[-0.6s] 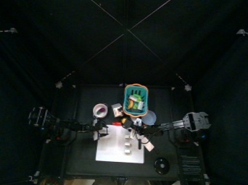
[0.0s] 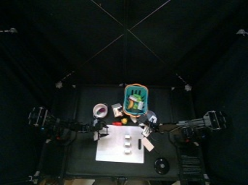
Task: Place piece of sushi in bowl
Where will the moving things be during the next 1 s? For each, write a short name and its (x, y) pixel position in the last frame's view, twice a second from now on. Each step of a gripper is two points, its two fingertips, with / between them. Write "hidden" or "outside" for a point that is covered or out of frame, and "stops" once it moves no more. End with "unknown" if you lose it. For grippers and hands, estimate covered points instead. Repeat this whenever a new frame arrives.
sushi piece: (141, 125) (148, 119) (148, 117)
robot's right gripper: (140, 127)/(142, 122) (146, 122)/(149, 118) (146, 119)/(149, 116)

